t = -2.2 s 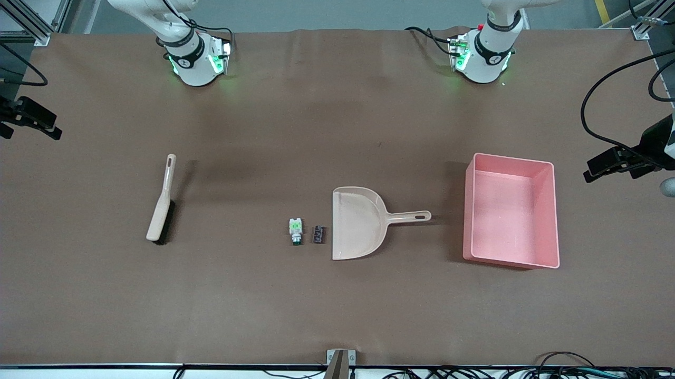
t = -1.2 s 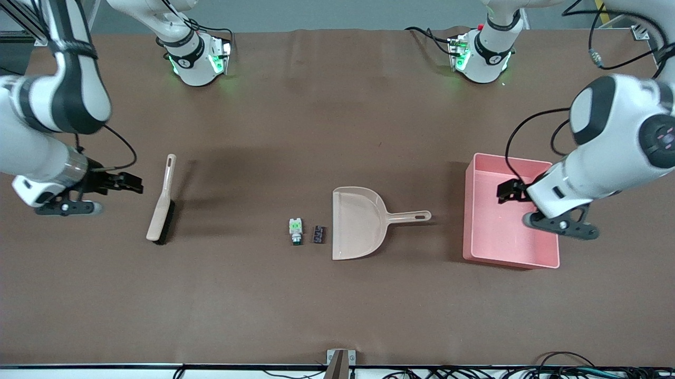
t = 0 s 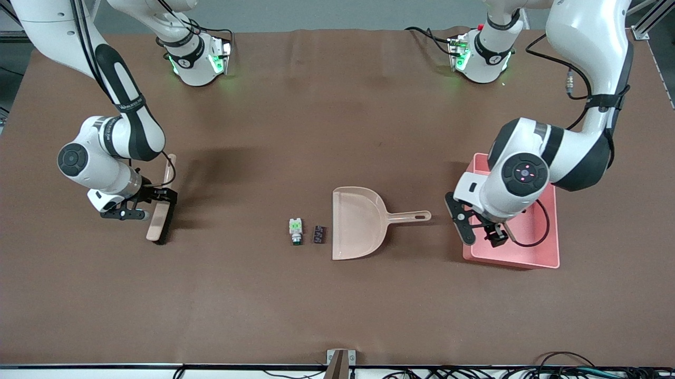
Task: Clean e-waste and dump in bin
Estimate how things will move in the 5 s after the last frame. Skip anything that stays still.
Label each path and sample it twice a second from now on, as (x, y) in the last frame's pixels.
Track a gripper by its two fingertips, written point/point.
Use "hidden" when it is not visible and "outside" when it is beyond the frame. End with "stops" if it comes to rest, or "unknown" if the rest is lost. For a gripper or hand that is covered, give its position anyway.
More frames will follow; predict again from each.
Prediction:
beige hand brush: (162, 204) (162, 204) (165, 205) (182, 205) (206, 204) (230, 203) (242, 200) (255, 202) (267, 206) (280, 209) (296, 208)
robot's left gripper: (472, 206)/(486, 236) (444, 204)/(450, 234) (430, 207)/(437, 236) (412, 206)/(417, 234) (403, 205)/(408, 233) (389, 202)/(393, 229) (393, 214)/(396, 231) (393, 218)/(395, 228) stops
robot's right gripper: (150, 200)/(174, 201) (157, 201)/(170, 201) (159, 201)/(170, 201) (176, 204)/(188, 204) (203, 204)/(215, 205) (225, 199)/(237, 201) (238, 197)/(250, 199) (253, 194)/(264, 196) (264, 201)/(275, 202) (275, 208)/(286, 209) (287, 207)/(298, 209)

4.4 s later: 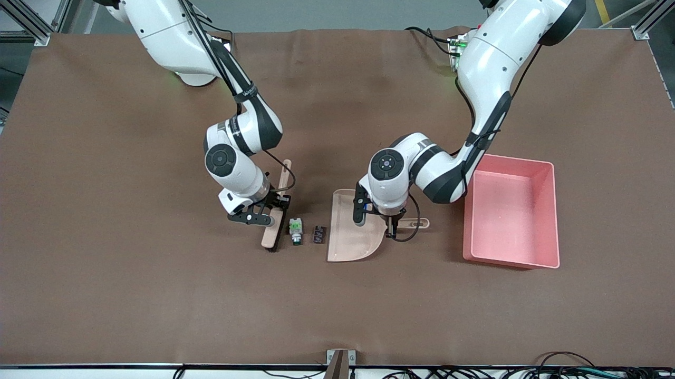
beige hand brush: (277, 210) (294, 208) (310, 206) (330, 201) (340, 197) (319, 203) (263, 219) (193, 228) (167, 220) (163, 216) (163, 215)
beige dustpan: (363, 224) (363, 224) (363, 224) (364, 224) (367, 225) (369, 226) (368, 230) (363, 237) (369, 249) (416, 246) (478, 237)
green and white push-button switch: (295, 231) (306, 230) (317, 230) (335, 228) (347, 229) (345, 231) (344, 236) (337, 244) (343, 256) (392, 253) (457, 242)
black capacitor: (319, 235) (323, 236) (327, 237) (343, 243) (354, 246) (352, 245) (350, 248) (348, 259) (354, 271) (405, 269) (475, 261)
robot's left gripper: (392, 220)/(391, 230) (391, 221)/(391, 230) (391, 221)/(391, 230) (392, 221)/(391, 230) (397, 221)/(396, 230) (397, 221)/(397, 231) (398, 224)/(397, 234) (393, 229)/(394, 239) (395, 236)/(396, 247) (448, 255)/(452, 268) (529, 255)/(533, 267)
robot's right gripper: (273, 207)/(284, 208) (284, 207)/(295, 209) (299, 206)/(310, 208) (326, 197)/(337, 198) (339, 194)/(350, 194) (322, 199)/(334, 200) (258, 217)/(270, 218) (184, 226)/(197, 227) (161, 216)/(172, 217) (152, 211)/(163, 212) (156, 210)/(167, 210)

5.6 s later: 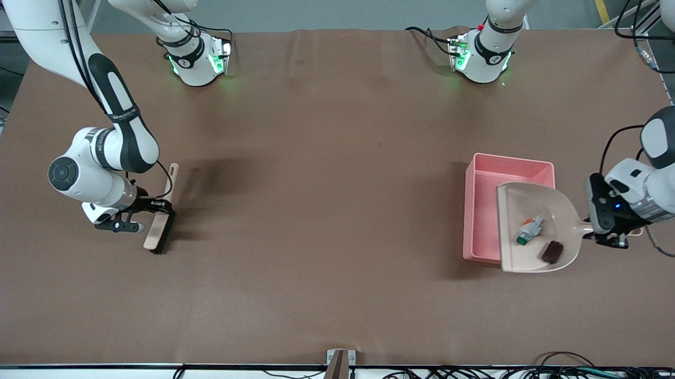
beige dustpan: (547, 227) (562, 214) (576, 200) (555, 205) (496, 219) (411, 229) (383, 226) (377, 226) stops
green and white push-button switch: (529, 231) (527, 220) (524, 210) (501, 213) hidden hidden (485, 217) stops
black capacitor: (552, 252) (527, 240) (502, 228) (489, 241) hidden (482, 254) stops
robot's left gripper: (583, 224)/(585, 237) (624, 202)/(624, 215) (618, 196)/(617, 208) (617, 195)/(616, 208) (529, 215)/(530, 227) (438, 224)/(439, 235) (409, 216)/(411, 226) (405, 223)/(406, 233) (402, 218)/(405, 240) (432, 225)/(451, 253) (515, 236)/(555, 254)
robot's right gripper: (154, 210)/(169, 211) (147, 215)/(167, 216) (107, 207)/(139, 206) (64, 175)/(102, 172) (35, 149)/(76, 150) (19, 144)/(62, 145) (23, 138)/(68, 139) (14, 141)/(60, 143) stops

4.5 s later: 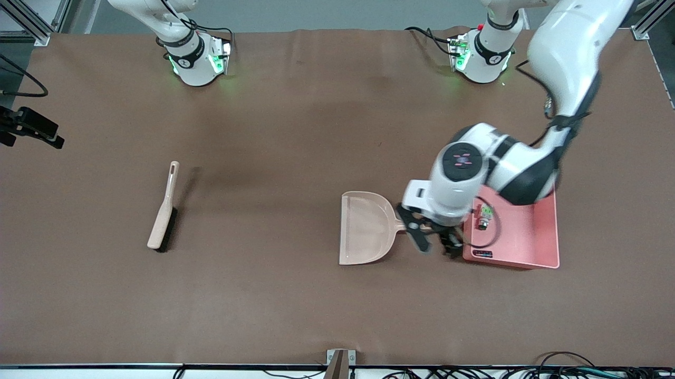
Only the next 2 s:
robot's left gripper: (428, 224)/(447, 252) (514, 237)/(553, 256) (568, 216)/(617, 220) (580, 190)/(626, 192) (571, 184)/(616, 183)

